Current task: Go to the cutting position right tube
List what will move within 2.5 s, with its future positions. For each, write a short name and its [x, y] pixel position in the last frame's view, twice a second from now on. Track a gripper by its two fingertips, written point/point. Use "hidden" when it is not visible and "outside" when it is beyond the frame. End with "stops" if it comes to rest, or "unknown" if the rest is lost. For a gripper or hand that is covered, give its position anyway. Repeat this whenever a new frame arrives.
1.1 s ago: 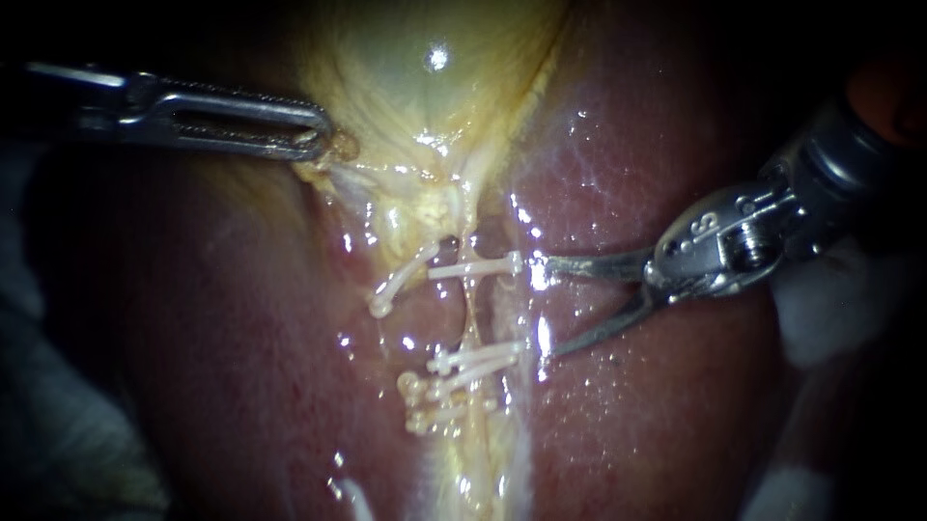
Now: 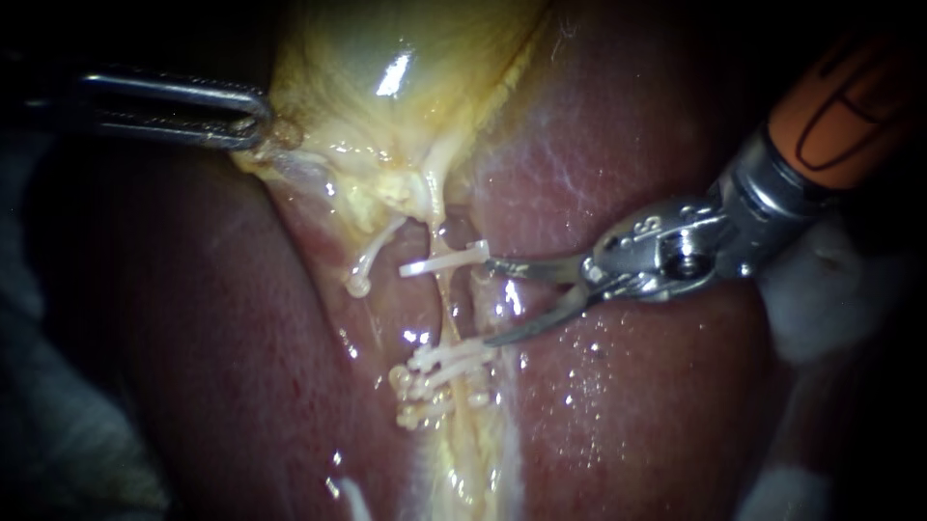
thin pale tube with white clips: [445, 291] [445, 291] [439, 292] [419, 294] [410, 295] [407, 295]
right gripper: [485, 265]/[484, 343] [457, 276]/[439, 336] [396, 291]/[399, 345] [348, 314]/[359, 368] [328, 322]/[343, 376] [319, 323]/[338, 381]

